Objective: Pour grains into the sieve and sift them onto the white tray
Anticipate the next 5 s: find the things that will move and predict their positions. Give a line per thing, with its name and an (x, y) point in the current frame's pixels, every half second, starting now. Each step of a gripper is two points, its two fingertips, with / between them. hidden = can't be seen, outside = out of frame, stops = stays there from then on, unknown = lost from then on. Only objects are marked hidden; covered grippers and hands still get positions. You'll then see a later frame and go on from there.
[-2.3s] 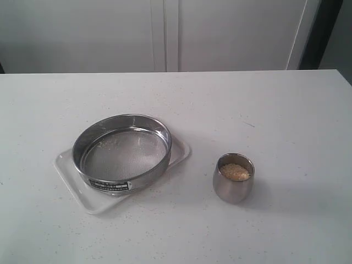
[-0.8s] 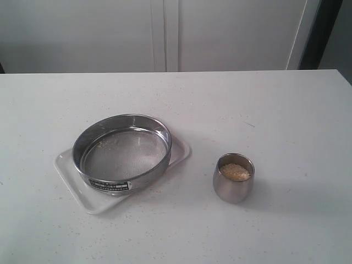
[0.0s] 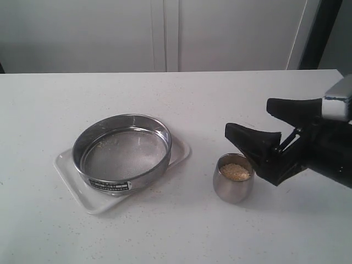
small steel cup: (233, 178) (233, 178) (233, 178) (233, 178) (233, 178) (232, 176) (232, 165) (238, 151) (232, 134) (219, 113) (206, 93)
yellow and white grains: (234, 174) (234, 174) (234, 174) (234, 174) (234, 175) (233, 173) (234, 163) (240, 150) (235, 132) (221, 111) (208, 90)
robot's right gripper: (227, 127)/(265, 104) (217, 151)/(250, 125) (214, 178)/(242, 152) (212, 186)/(238, 158) (213, 194)/(235, 168) (214, 192)/(234, 168) (213, 179)/(234, 153) (217, 166)/(240, 140) (217, 149)/(240, 122) (195, 128)/(221, 103) (195, 109)/(222, 81)

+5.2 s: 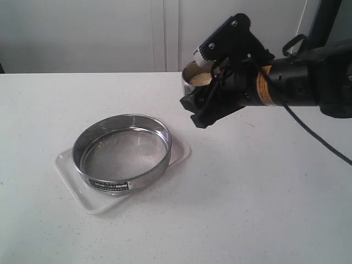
small steel cup: (201, 85) (181, 90) (170, 89) (156, 93) (150, 102) (147, 110) (143, 107) (139, 106) (135, 109) (139, 117) (139, 117)
yellow and white grains: (202, 82) (182, 87) (171, 87) (152, 91) (144, 102) (141, 116) (137, 115) hidden hidden (128, 152) (127, 154)
robot's right gripper: (180, 103)/(208, 78) (162, 107)/(188, 81) (156, 108)/(182, 81) (153, 106)/(171, 68) (148, 116)/(157, 78) (148, 126)/(151, 89) (147, 120)/(146, 84) (144, 123)/(139, 87) (141, 122)/(129, 89) (145, 131)/(133, 99) (146, 131)/(132, 100)

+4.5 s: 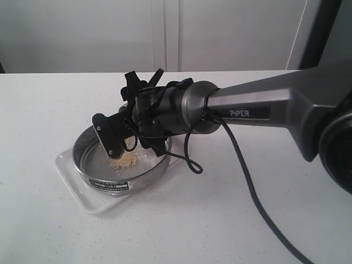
small steel cup: (139, 117) (139, 117) (140, 116) (138, 113) (136, 108) (136, 108) (135, 107) (134, 106) (133, 104) (133, 100) (133, 97)
robot's right gripper: (145, 131)/(133, 99) (146, 131)/(132, 100) (152, 128)/(134, 99) (149, 125)/(130, 96) (147, 120)/(128, 91) (144, 118)/(125, 89) (147, 118)/(126, 90) (149, 116)/(126, 90) (146, 115)/(123, 88) (146, 110)/(121, 85) (146, 104)/(119, 82)

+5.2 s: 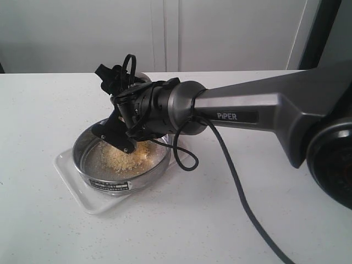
small steel cup: (133, 95) (131, 90) (128, 85) (128, 86) (128, 90) (113, 90) (120, 78) (127, 67) (145, 60) (189, 78) (238, 104)
robot's right gripper: (146, 103)/(118, 81) (145, 96)/(115, 77) (142, 90)/(108, 76) (138, 89)/(102, 79) (141, 96)/(108, 81) (127, 102)/(105, 71) (113, 82)/(111, 42) (99, 75)/(117, 40) (126, 80)/(149, 60) (183, 87)/(209, 75) (220, 109)/(246, 103)

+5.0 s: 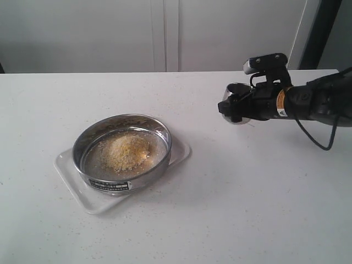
small steel cup: (238, 104) (230, 109) (226, 112) (226, 114) stops
robot's right gripper: (220, 109)/(246, 103) (212, 118)/(236, 112) (210, 119)/(233, 112) (209, 118)/(233, 111) (209, 104)/(235, 98) (213, 77)/(230, 73) (236, 72)/(236, 72) (332, 27)/(332, 27) outside outside outside

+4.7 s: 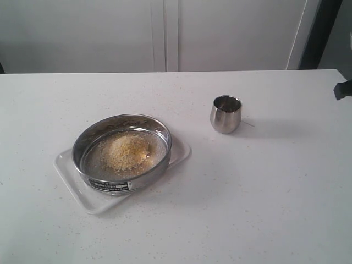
robot's left gripper: outside outside outside outside outside outside outside (8, 121)/(10, 121) (54, 123)/(56, 123) (66, 125)/(67, 124) (73, 124)/(99, 122)
robot's right gripper: outside outside (350, 103)/(350, 103) stops

